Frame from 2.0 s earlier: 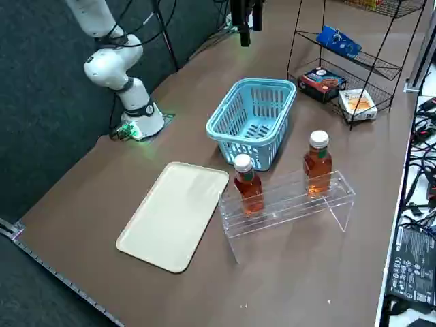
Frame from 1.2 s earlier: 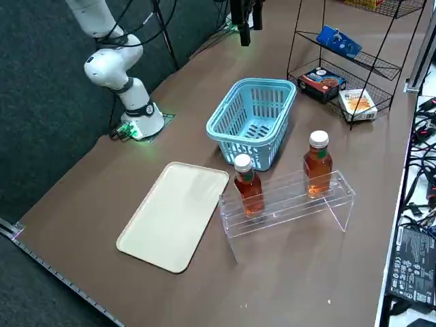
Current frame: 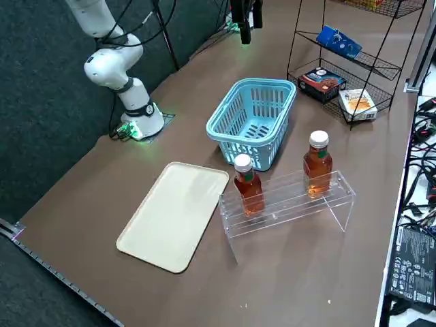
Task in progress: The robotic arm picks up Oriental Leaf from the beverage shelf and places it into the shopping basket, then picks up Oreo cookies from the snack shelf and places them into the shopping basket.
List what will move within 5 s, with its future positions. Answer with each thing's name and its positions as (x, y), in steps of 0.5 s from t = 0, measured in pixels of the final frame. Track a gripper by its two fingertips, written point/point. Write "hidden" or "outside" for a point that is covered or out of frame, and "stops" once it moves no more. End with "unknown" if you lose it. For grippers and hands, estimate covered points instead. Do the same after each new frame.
gripper: (246, 43)/(258, 28) (243, 52)/(256, 37) (236, 81)/(249, 62) (227, 115)/(238, 91) (235, 134)/(233, 110) (248, 134)/(234, 114) (256, 153)/(239, 132) (256, 169)/(240, 147) (257, 172)/(241, 150) (258, 179)/(242, 157) (257, 183)/(242, 161)

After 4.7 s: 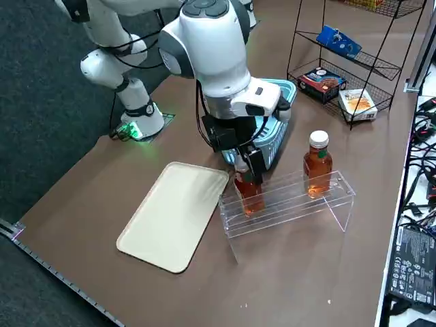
amber tea bottle with white cap: (249, 186) (249, 186) (249, 186) (249, 186) (249, 187) (245, 172) (236, 142) (233, 110) (236, 84) (241, 83) (245, 99)
gripper: (257, 181)/(242, 159) (257, 183)/(242, 161) (255, 186)/(240, 164) (253, 187)/(240, 166) (252, 183)/(243, 169) (253, 177)/(244, 164) (242, 138)/(234, 125) (225, 101)/(224, 87) (233, 74)/(237, 61) (236, 72)/(241, 61) (243, 96)/(248, 85)

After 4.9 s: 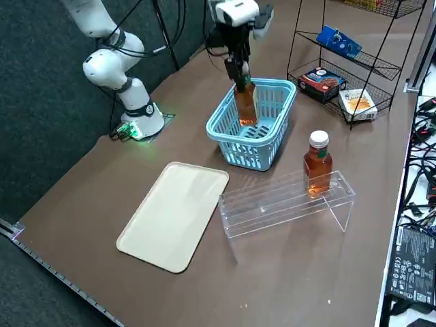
amber tea bottle with white cap: (245, 97) (246, 109) (248, 120) (249, 130) stops
gripper: (242, 91)/(247, 80) (244, 114)/(248, 103) (246, 126)/(251, 115) (248, 131)/(253, 119) (247, 123)/(255, 106) (242, 89)/(251, 72) (248, 66)/(255, 50) (262, 49)/(262, 33) (275, 38)/(267, 19) (291, 40)/(276, 22) (299, 45)/(282, 31)

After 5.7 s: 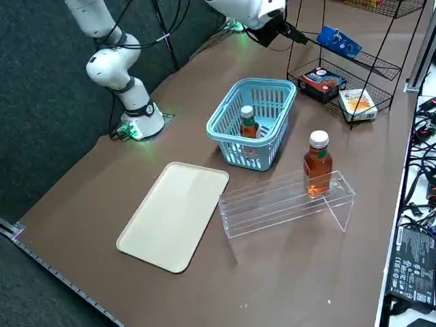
gripper: (305, 41)/(288, 30) (308, 44)/(291, 33) (312, 44)/(296, 33) (323, 42)/(306, 31) (333, 38)/(315, 28) (337, 37)/(320, 28) (341, 37)/(323, 28) (342, 41)/(325, 32) (343, 43)/(326, 34) (343, 42)/(329, 35) (343, 42)/(330, 35)

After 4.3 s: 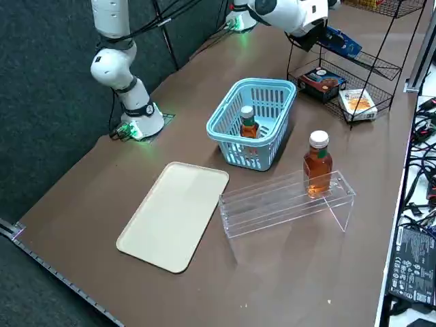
blue Oreo cookie box: (339, 42) (340, 41) (341, 40) (342, 38) (345, 31) (344, 26) (335, 26) (322, 28) (307, 31) (289, 36) (271, 40)
gripper: (343, 42)/(329, 35) (343, 42)/(330, 35) (343, 41)/(331, 35) (346, 35)/(334, 29) (349, 26)/(337, 20) (351, 19)/(339, 14) (340, 21)/(329, 15) (322, 22)/(312, 16) (305, 29)/(295, 23) (286, 48)/(276, 41) (271, 39)/(264, 30)

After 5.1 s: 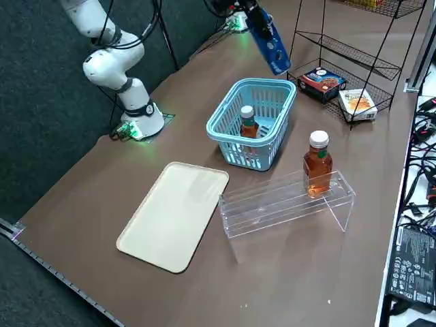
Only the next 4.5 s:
blue Oreo cookie box: (268, 41) (260, 42) (252, 43) (244, 44) (251, 72) (258, 100) (260, 112) (260, 115) (260, 118) (260, 118)
gripper: (268, 39)/(262, 29) (254, 34)/(254, 23) (242, 32)/(248, 23) (242, 39)/(248, 31) (249, 63)/(255, 54) (258, 96)/(264, 87) (261, 108)/(267, 99) (262, 111)/(268, 102) (263, 109)/(272, 95) (266, 92)/(276, 78)

